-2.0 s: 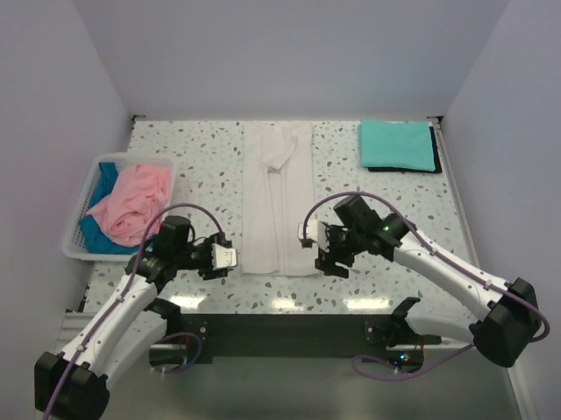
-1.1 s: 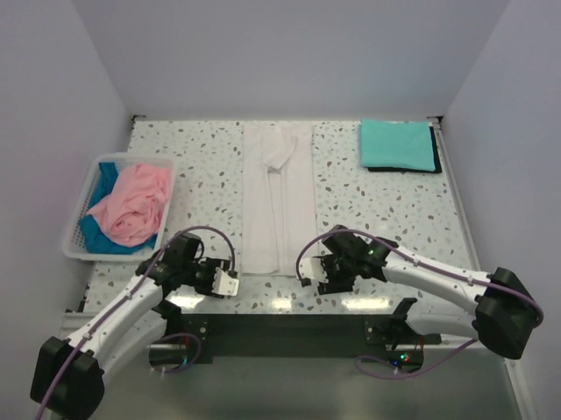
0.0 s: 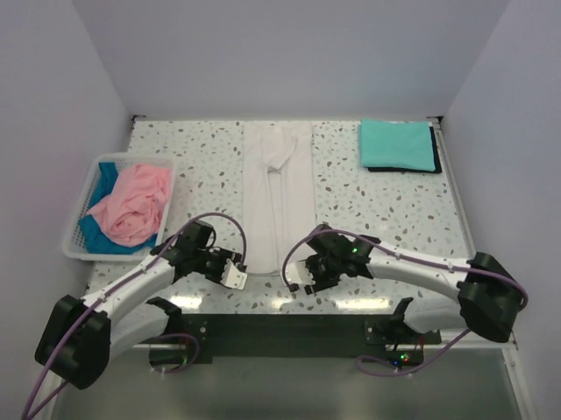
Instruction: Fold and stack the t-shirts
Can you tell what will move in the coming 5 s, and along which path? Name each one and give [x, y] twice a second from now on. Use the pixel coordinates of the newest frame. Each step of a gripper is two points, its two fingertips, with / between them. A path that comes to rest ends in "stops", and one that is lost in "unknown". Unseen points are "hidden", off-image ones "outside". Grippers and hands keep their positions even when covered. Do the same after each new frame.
white t-shirt: [279, 199] [279, 199] [279, 199] [279, 200] [278, 203] [280, 189] [279, 184] stops
robot's left gripper: [242, 263]/[238, 277] [246, 266]/[242, 278] [251, 265]/[247, 276] [250, 271]/[250, 271] [254, 259]/[254, 259] [254, 201]/[254, 201] [253, 185]/[253, 185] [247, 178]/[248, 185] [239, 168]/[244, 176] [259, 223]/[264, 224] [253, 222]/[258, 222]
robot's right gripper: [315, 285]/[311, 273] [315, 283]/[310, 270] [314, 280]/[310, 271] [310, 274]/[310, 274] [313, 255]/[313, 254] [310, 199]/[310, 199] [304, 188]/[304, 187] [307, 189]/[306, 176] [309, 180]/[310, 173] [297, 221]/[299, 219] [302, 223]/[306, 221]

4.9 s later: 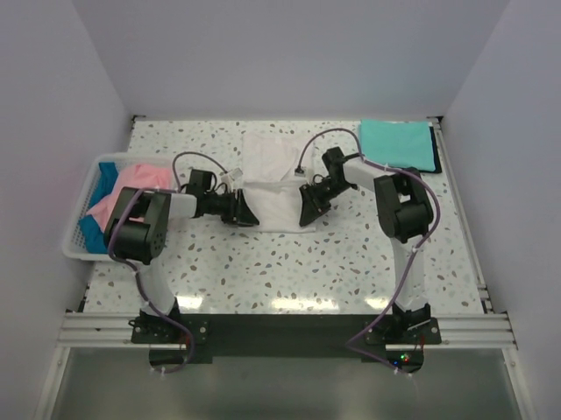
white t-shirt: [279, 183] [279, 183] [279, 183] [280, 184] [281, 179] [285, 182] [294, 233] [300, 239] [297, 251] [295, 261] [295, 261]
robot's left gripper: [254, 223]/[259, 222] [243, 196]/[249, 206] [248, 217]/[249, 232] [249, 224]/[249, 233] [250, 222]/[250, 222] [253, 208]/[253, 208] [255, 231]/[255, 232] [269, 210]/[269, 210] [265, 216]/[265, 216] [259, 227]/[261, 235] [286, 231]/[287, 241]
robot's right gripper: [301, 224]/[303, 223] [318, 212]/[321, 201] [312, 230]/[310, 215] [311, 235]/[308, 223] [311, 223]/[311, 222] [321, 206]/[321, 205] [335, 239]/[335, 238] [338, 223]/[338, 223] [328, 226]/[328, 226] [327, 246]/[328, 234] [312, 221]/[313, 220]

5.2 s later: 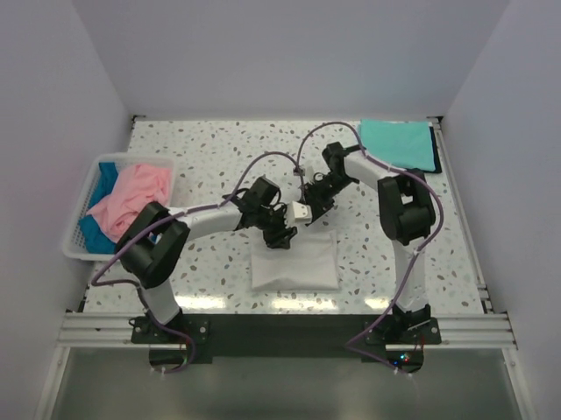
robot's left gripper: [289, 236]/[290, 247] [290, 230]/[292, 243] [293, 239]/[293, 239] [297, 236]/[297, 236] [294, 224]/[294, 224] [291, 216]/[291, 225] [258, 217]/[263, 229] [257, 217]/[266, 229] [257, 224]/[264, 232] [258, 229]/[259, 230] [244, 228]/[244, 228]
robot's right gripper: [305, 224]/[307, 223] [298, 232]/[300, 231] [296, 233]/[297, 232] [291, 237]/[292, 235] [290, 239]/[291, 238] [290, 234]/[292, 231] [307, 208]/[312, 196] [318, 222]/[321, 209] [323, 229]/[324, 218] [322, 227]/[323, 225] [328, 223]/[328, 223]

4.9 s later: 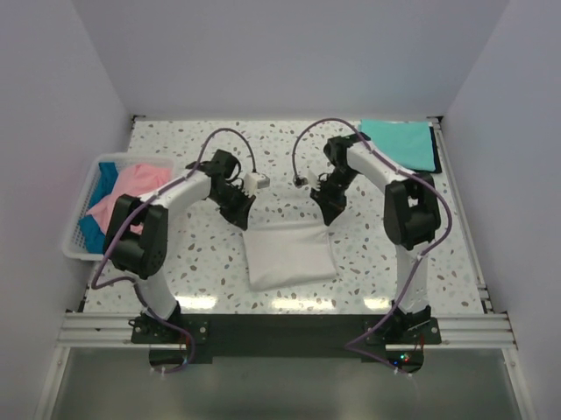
white t-shirt: [289, 255] [286, 254] [282, 252] [284, 251] [281, 239] [277, 234] [277, 234] [277, 233] [277, 231] [280, 233] [280, 227]
robot's left gripper: [246, 228]/[246, 228] [242, 232]/[242, 232] [238, 212]/[246, 219] [259, 244]/[265, 251] [259, 227]/[265, 233] [235, 194]/[243, 201] [233, 203]/[242, 208] [241, 205]/[243, 206] [242, 195]/[242, 195] stops
robot's right gripper: [327, 223]/[327, 223] [323, 222]/[323, 222] [323, 220]/[331, 209] [321, 252]/[330, 245] [311, 240]/[322, 237] [310, 203]/[319, 196] [306, 207]/[314, 201] [306, 206]/[307, 205] [312, 201]/[313, 201] [319, 207]/[319, 207] [316, 202]/[316, 202]

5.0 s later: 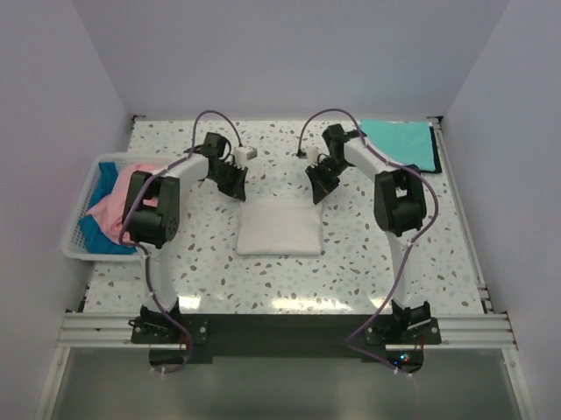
white t-shirt: [280, 227] [275, 225] [277, 222] [278, 220] [282, 214] [294, 219] [294, 219] [294, 219] [295, 219] [300, 217] [303, 213]
robot's left gripper: [245, 198]/[245, 198] [235, 196]/[242, 200] [263, 223]/[274, 230] [269, 253]/[280, 250] [260, 251]/[267, 250] [268, 205]/[281, 221] [311, 230]/[313, 250] [327, 248]/[326, 258] [332, 244]/[332, 244] [336, 240]/[336, 240] [334, 234]/[334, 234]
robot's right gripper: [316, 202]/[316, 202] [308, 201]/[319, 194] [295, 210]/[308, 210] [281, 239]/[294, 249] [298, 233]/[306, 243] [315, 206]/[325, 210] [351, 208]/[372, 219] [352, 215]/[373, 228] [349, 219]/[369, 234] [326, 219]/[343, 233] [317, 214]/[324, 221]

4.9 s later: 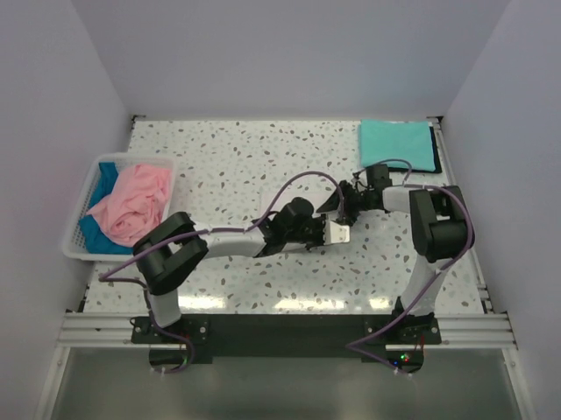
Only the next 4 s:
white t-shirt: [301, 214] [322, 200] [337, 158] [357, 149] [374, 135] [380, 132] [391, 133] [392, 139] [395, 141]
robot's left gripper: [335, 235]/[335, 235] [315, 208]/[322, 238] [285, 214]/[296, 244] [282, 217]/[293, 246] [279, 218]/[290, 248] [278, 218]/[289, 248] [278, 220]/[288, 250] [279, 222]/[288, 251] [272, 201]/[286, 227]
robot's right gripper: [317, 212]/[326, 222] [332, 186]/[332, 186] [352, 138]/[353, 137] [374, 132]/[375, 132] [386, 117]/[387, 117] [392, 113]/[393, 112] [409, 113]/[410, 113] [409, 119]/[410, 119] [400, 129]/[427, 118]

